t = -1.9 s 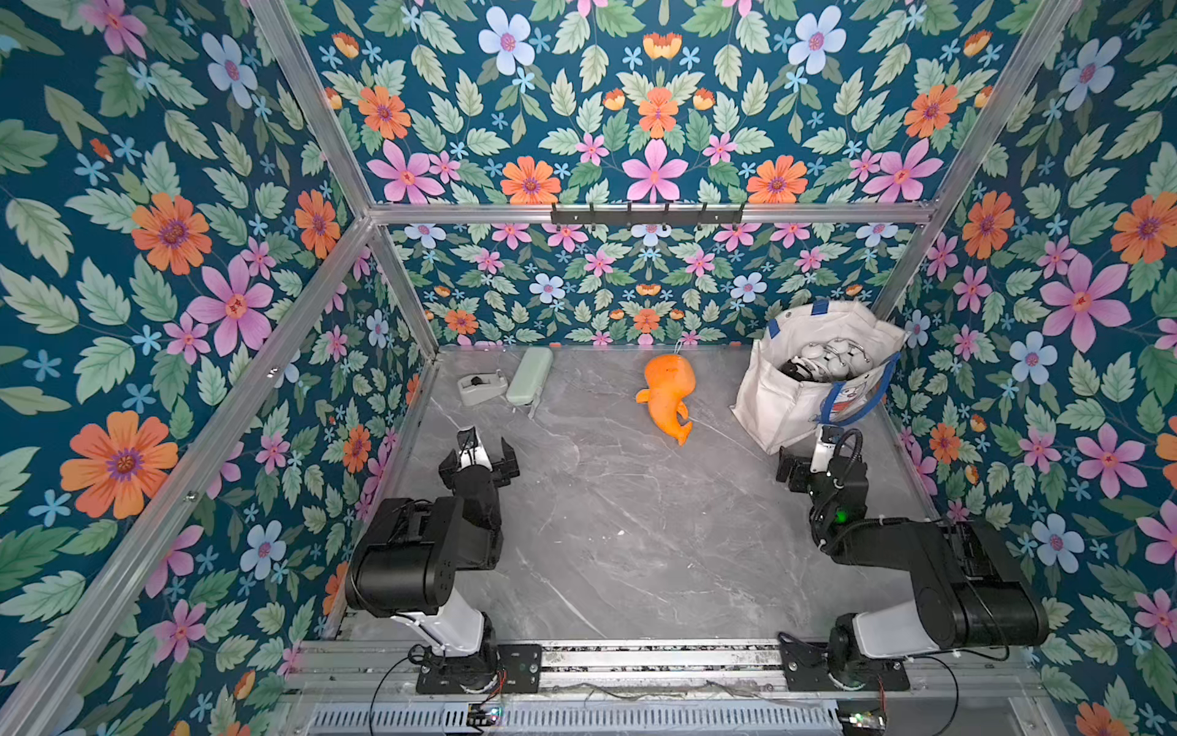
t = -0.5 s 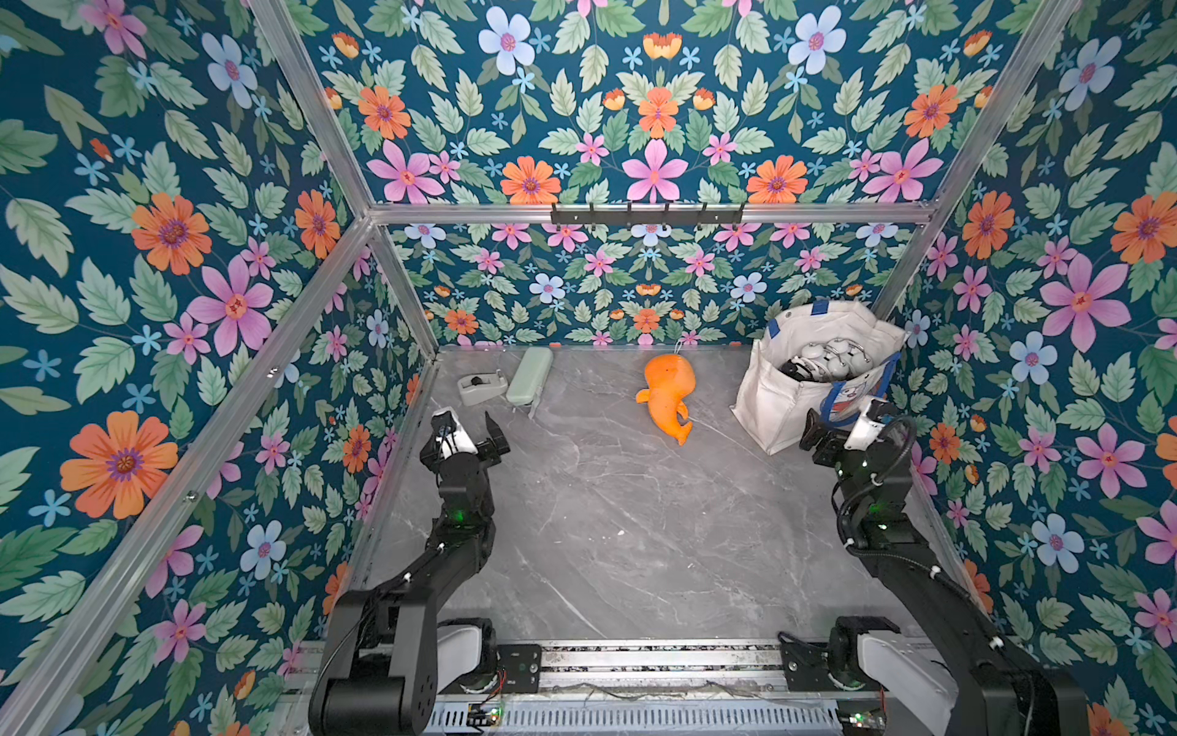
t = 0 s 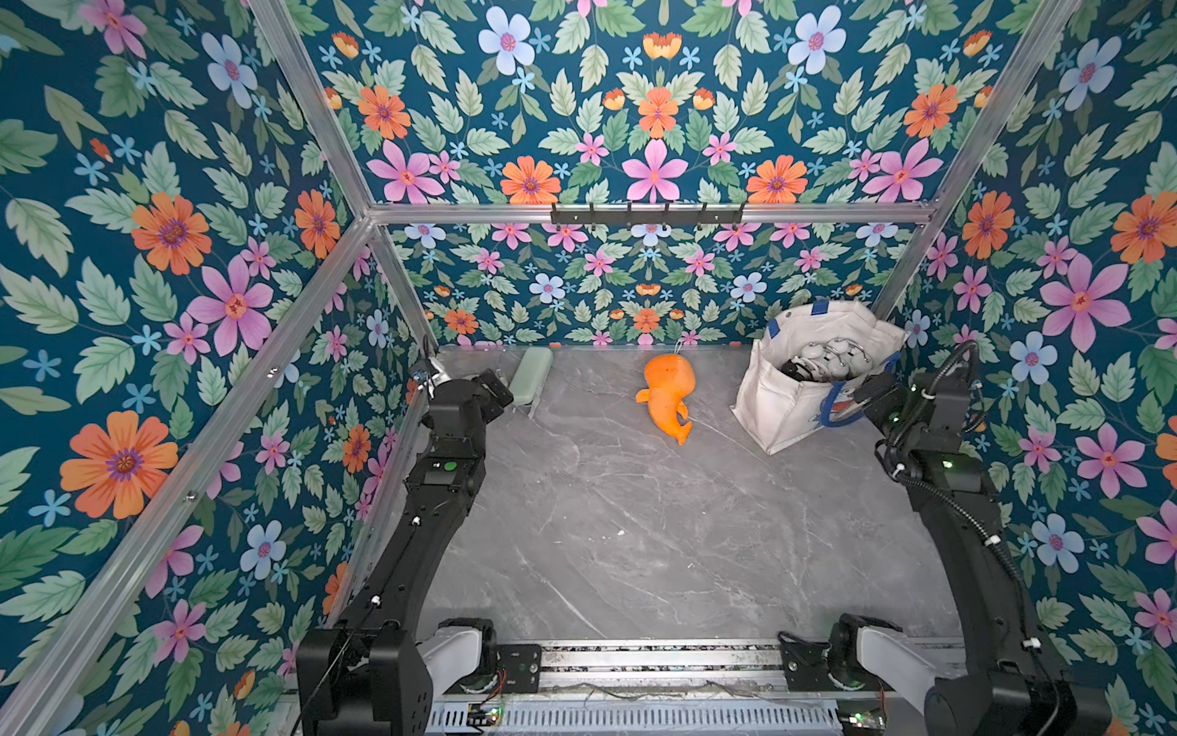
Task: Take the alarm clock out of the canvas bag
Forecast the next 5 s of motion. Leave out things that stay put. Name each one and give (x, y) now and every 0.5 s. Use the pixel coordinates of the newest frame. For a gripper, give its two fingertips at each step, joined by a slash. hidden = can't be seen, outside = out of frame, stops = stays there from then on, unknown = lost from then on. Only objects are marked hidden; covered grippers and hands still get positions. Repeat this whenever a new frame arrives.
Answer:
white canvas bag with blue handles: (816, 375) (816, 375) (815, 375) (813, 375) (798, 401) (763, 454) (743, 480) (735, 484) (728, 484) (686, 481) (644, 479)
round black alarm clock: hidden hidden hidden hidden hidden hidden hidden hidden (758, 477) (717, 472) (673, 467)
white twin-bell alarm clock: (816, 362) (816, 362) (816, 362) (816, 364) (806, 392) (764, 435) (739, 456) (729, 459) (721, 461) (683, 452) (645, 442)
yellow and black square alarm clock: hidden hidden hidden (822, 386) (806, 414) (767, 469) (744, 500) (736, 506) (731, 506) (685, 500) (638, 493)
robot's left gripper: (449, 401)/(489, 373) (481, 390)/(523, 369) (499, 387)/(540, 369) (512, 383)/(552, 367) (546, 359)/(586, 346) (634, 330)/(674, 335) (674, 391)/(710, 403) (687, 425)/(697, 429) (690, 425)/(690, 426) (656, 402)/(657, 402) (623, 393)/(624, 394)
robot's right gripper: (870, 379)/(905, 417) (852, 365)/(882, 403) (837, 378)/(866, 410) (849, 391)/(856, 397) (818, 410)/(819, 410) (782, 461)/(783, 462) (761, 486)/(762, 486) (750, 473)/(767, 481) (781, 443)/(810, 448) (762, 414)/(786, 416) (711, 424)/(726, 424)

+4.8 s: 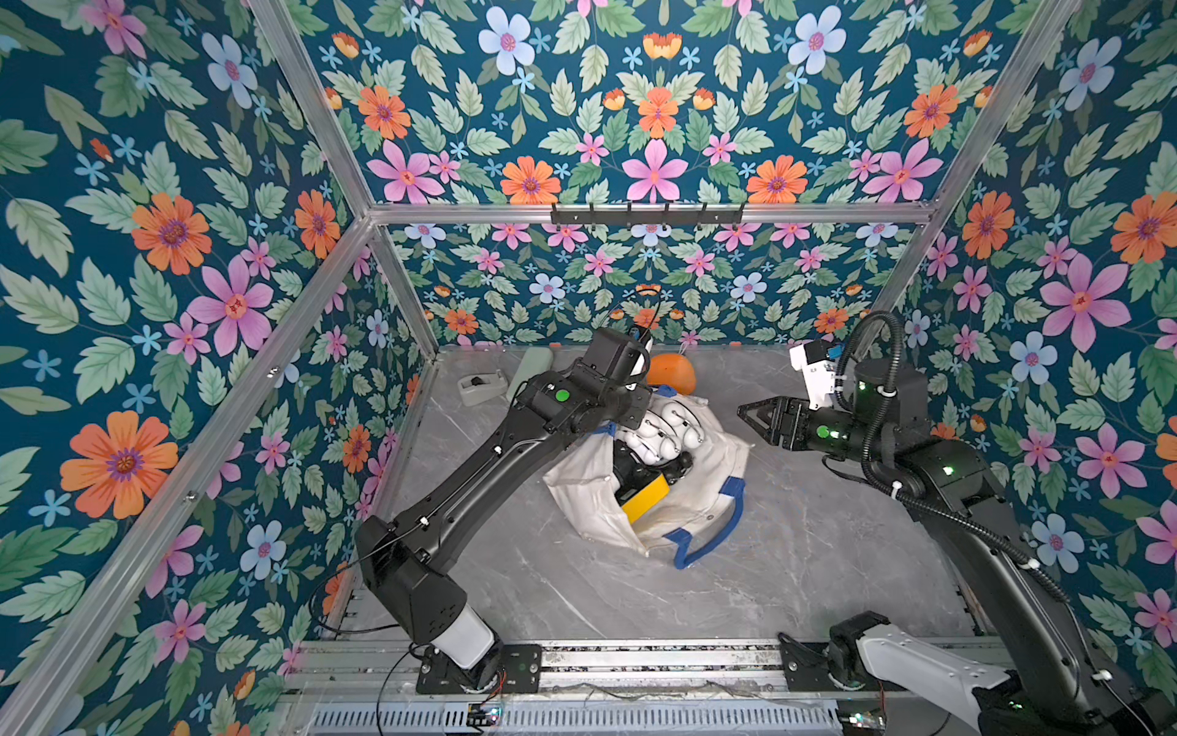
white canvas bag with blue handles: (647, 478) (639, 480) (630, 481) (625, 480) (622, 477) (626, 474) (629, 467) stops
round black alarm clock: (677, 467) (668, 467) (658, 467) (658, 465) (663, 461) (668, 454) (674, 445) (676, 439) (680, 441) (684, 445) (689, 448)
white twin-bell alarm clock: (649, 442) (638, 442) (626, 442) (623, 440) (625, 438) (630, 436) stops
robot's left gripper: (634, 394)/(634, 394) (619, 391)/(620, 391) (609, 390)/(610, 391) stops
robot's right gripper: (739, 410)/(756, 411) (658, 458)/(674, 448) (644, 469)/(659, 467) (651, 472)/(663, 475) (655, 465)/(669, 469) (662, 457)/(673, 461) (667, 446)/(668, 447) (674, 434)/(675, 434) (681, 430)/(682, 431) (684, 441)/(685, 441) (693, 446)/(699, 447)

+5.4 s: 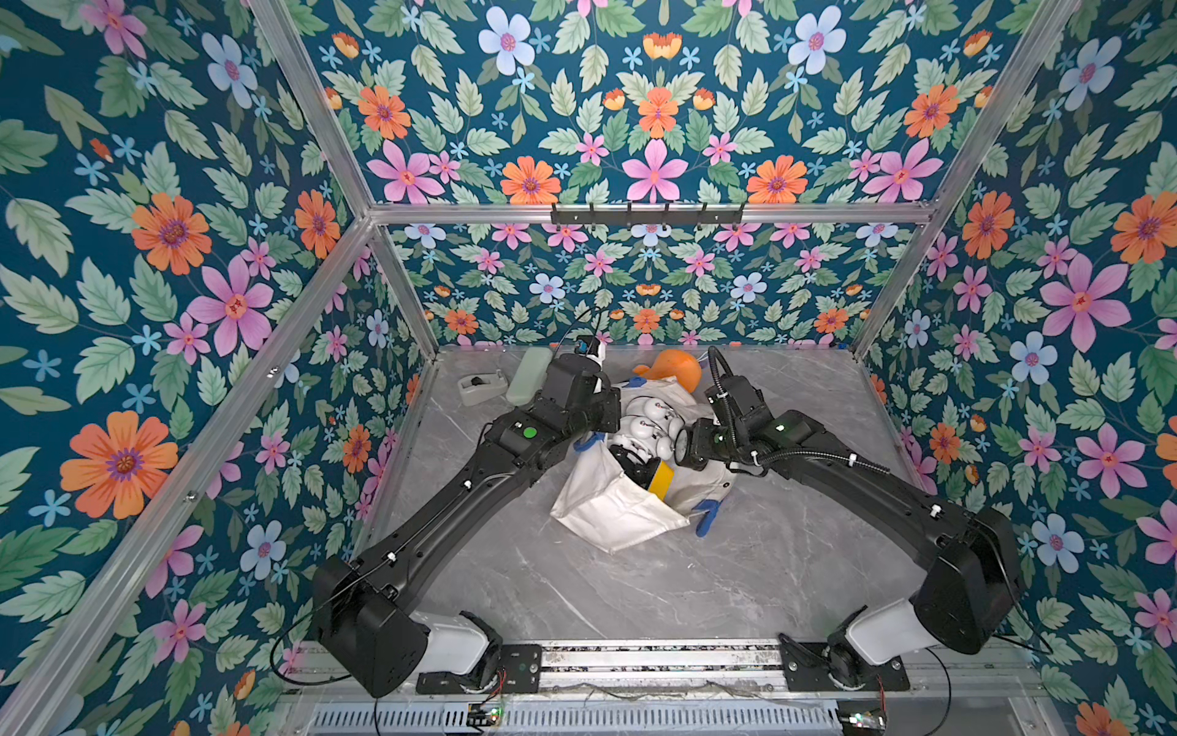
round black alarm clock: (693, 445) (703, 429) (731, 421) (760, 414) (789, 407) (784, 416) (779, 425) stops
robot's right gripper: (700, 440)/(700, 440) (715, 424)/(716, 424) (761, 401)/(762, 402) (815, 390)/(816, 391) (804, 398)/(804, 398) (793, 411)/(793, 412) (794, 423)/(795, 423) (801, 432)/(802, 434) (801, 441)/(804, 445) (808, 428)/(811, 434) (806, 382)/(811, 388)

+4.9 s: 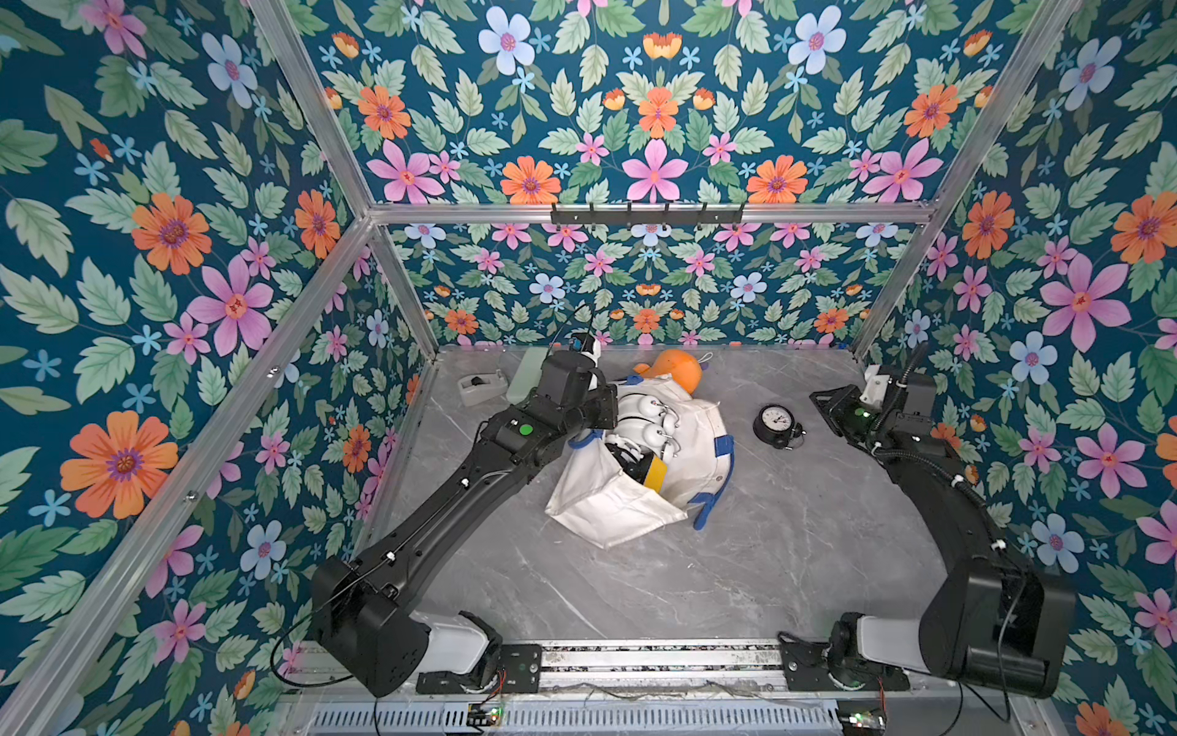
white twin-bell alarm clock: (635, 434) (641, 437) (647, 442) (645, 450) (643, 453) (642, 452) (641, 450) (640, 449) (644, 458) (657, 457) (682, 448)
yellow and black square alarm clock: (647, 471) (650, 474) (653, 483) (650, 496) stops
robot's left gripper: (611, 393)/(611, 393) (626, 398)/(626, 398) (634, 398)/(634, 399) (640, 406)/(640, 406) (643, 407)/(643, 407) (643, 408)/(644, 408) (645, 409)/(646, 409) (646, 407)/(647, 408) (643, 404)/(643, 404) (632, 401)/(633, 401) (627, 402)/(628, 403)
robot's right gripper: (812, 394)/(817, 401) (726, 397)/(732, 395) (667, 456)/(673, 449) (665, 477)/(673, 469) (655, 472)/(664, 465) (646, 459)/(656, 454) (643, 460)/(648, 457) (645, 459)/(647, 458) (655, 453)/(657, 452) (675, 451)/(677, 450) (699, 446)/(701, 444)

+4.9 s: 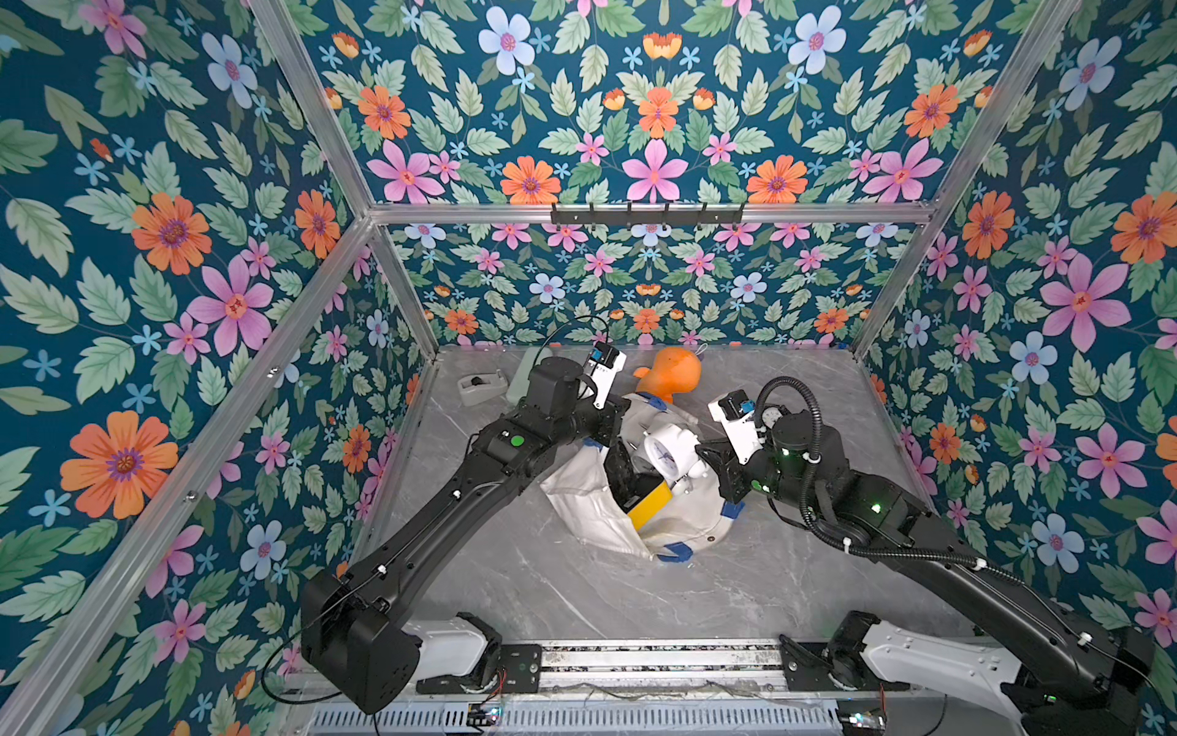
white twin-bell alarm clock: (673, 453) (738, 420) (782, 427) (781, 457) (780, 468) (780, 466) (775, 458) (773, 455) (772, 454) (772, 454) hidden
robot's right gripper: (696, 448)/(698, 446) (765, 413)/(767, 413) (815, 423)/(816, 424) (809, 459)/(810, 461) (806, 472)/(806, 474) (807, 474)/(807, 476) (802, 470)/(803, 472) (795, 465)/(797, 469) (800, 463)/(803, 472) (796, 426)/(800, 434) (726, 418)/(733, 426)

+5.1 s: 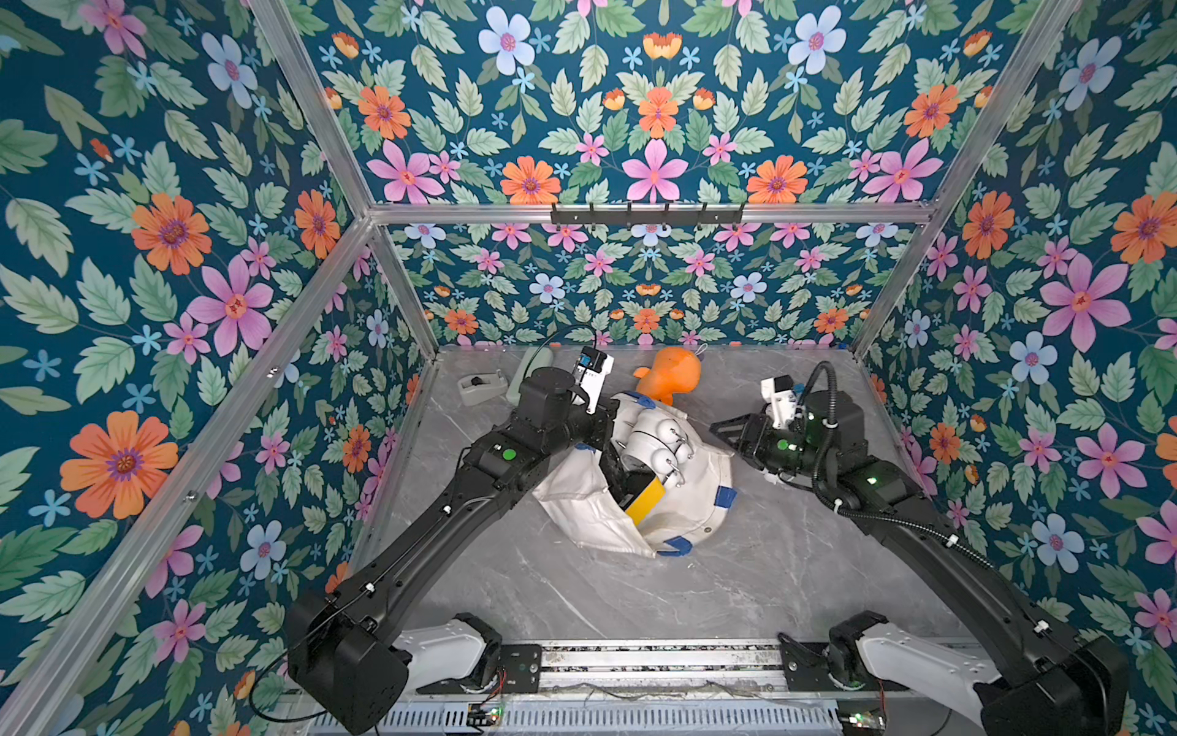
yellow and black square alarm clock: (640, 493) (640, 493) (639, 495) (636, 495) (636, 495) (631, 493) (634, 494) (637, 495) (648, 498) (664, 489) (675, 478)
robot's right gripper: (712, 426)/(720, 433) (666, 471)/(679, 479) (644, 482)/(663, 494) (635, 489)/(654, 505) (639, 489)/(658, 508) (632, 485)/(648, 502) (634, 482)/(644, 494) (642, 480)/(653, 491) (659, 474)/(672, 484) (676, 462)/(691, 470) (689, 450)/(704, 456)

